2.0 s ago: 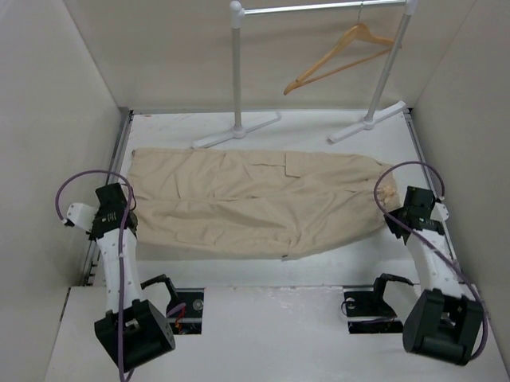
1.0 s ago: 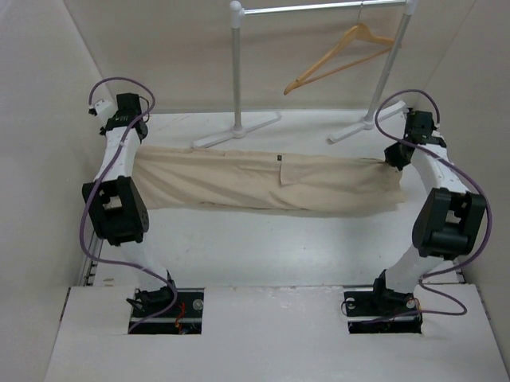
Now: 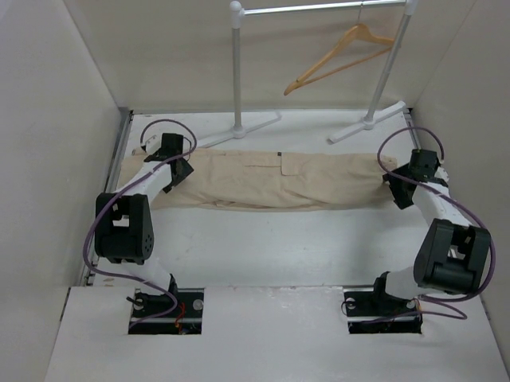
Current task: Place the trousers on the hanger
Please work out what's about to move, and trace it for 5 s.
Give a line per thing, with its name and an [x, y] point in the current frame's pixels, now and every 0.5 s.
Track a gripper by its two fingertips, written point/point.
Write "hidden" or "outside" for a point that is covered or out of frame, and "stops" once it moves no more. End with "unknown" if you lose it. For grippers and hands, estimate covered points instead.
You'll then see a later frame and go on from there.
beige trousers: [260, 180] [261, 181] [262, 182] [265, 183] [286, 185] [300, 183] [264, 181] [242, 192] [245, 192] [242, 192] [233, 205]
robot's left gripper: [170, 186]/[184, 174] [150, 202]/[161, 189] [149, 197]/[161, 184] [166, 188]/[179, 176] [187, 188]/[203, 178] [184, 179]/[202, 168] [136, 177]/[148, 159] [133, 181]/[144, 163] [206, 179]/[221, 172] [196, 180]/[209, 172] [180, 204]/[193, 194]
robot's right gripper: [386, 182]/[395, 199] [393, 191]/[393, 191] [399, 178]/[407, 198] [389, 191]/[389, 194] [432, 177]/[432, 177] [381, 134]/[381, 134] [230, 124]/[232, 124] [205, 178]/[220, 180] [300, 197]/[307, 200] [287, 198]/[287, 198] [289, 221]/[289, 221]

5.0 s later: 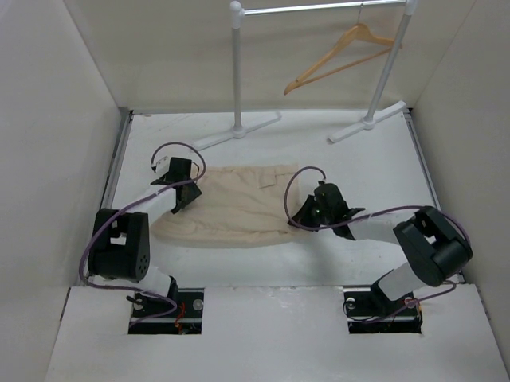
wooden hanger: [347, 56] [347, 56] [347, 56] [347, 56] [347, 56] [345, 55] [336, 52] [329, 51] [323, 50] [327, 71] [323, 120]
robot's left gripper: [179, 205]/[193, 195] [227, 190]/[233, 188] [256, 226]/[262, 225] [254, 211]/[265, 207] [244, 208]/[250, 206] [238, 214]/[246, 211] [237, 213]/[245, 211] [233, 209]/[244, 206] [233, 196]/[244, 191] [235, 166]/[252, 158] [269, 127]/[288, 122]
robot's right gripper: [290, 222]/[290, 222] [283, 171]/[283, 171] [282, 177]/[284, 179] [288, 140]/[291, 142] [319, 59]/[329, 66] [308, 66]/[315, 72] [300, 67]/[305, 70] [297, 79]/[301, 81] [294, 75]/[297, 78] [305, 88]/[308, 91] [301, 148]/[304, 149]

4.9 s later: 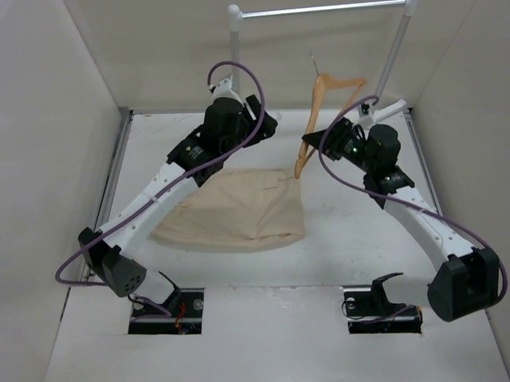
beige trousers: [232, 208] [232, 208] [232, 208] [232, 208] [232, 208] [234, 208] [243, 205] [256, 201] [267, 192] [276, 169] [276, 176]
wooden hanger: [324, 113] [314, 157] [308, 193] [305, 209] [300, 216] [293, 214] [281, 209] [267, 203] [257, 191] [266, 162] [267, 169]
robot's left gripper: [258, 129]/[276, 123] [296, 147]/[309, 145] [304, 172]/[309, 171] [301, 196]/[305, 195] [292, 199]/[296, 197] [290, 198]/[294, 196] [260, 200]/[264, 198] [237, 200]/[242, 199] [254, 169]/[259, 169] [268, 133]/[273, 133] [270, 140]/[275, 140]
robot's right gripper: [303, 136]/[306, 138] [298, 182]/[301, 183] [311, 202]/[316, 203] [313, 205]/[315, 206] [298, 203]/[304, 206] [295, 207]/[295, 207] [315, 184]/[315, 184] [321, 195]/[321, 195] [319, 185]/[332, 193] [281, 178]/[292, 173] [243, 194]/[249, 192]

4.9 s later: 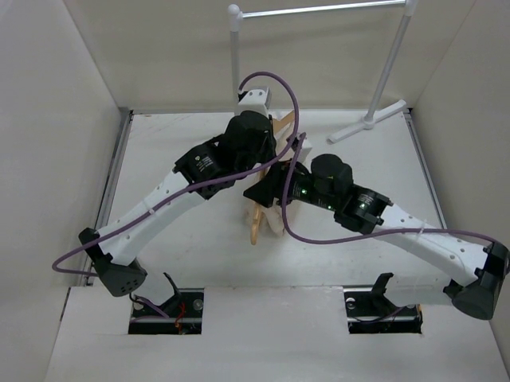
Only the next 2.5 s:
beige trousers: [276, 178] [278, 166] [311, 129] [338, 97] [334, 96] [333, 95]
wooden hanger: [267, 171] [270, 161] [312, 104] [344, 55] [340, 56] [336, 56]
robot's left gripper: [270, 141]/[276, 141] [259, 125]/[277, 123] [206, 112]/[241, 103] [196, 210]/[225, 201] [197, 211]/[225, 199] [202, 206]/[230, 193]
robot's right gripper: [244, 191]/[255, 188] [247, 185]/[250, 186] [272, 134]/[275, 137] [308, 63]/[310, 67] [303, 67]/[309, 79] [332, 86]/[345, 103]

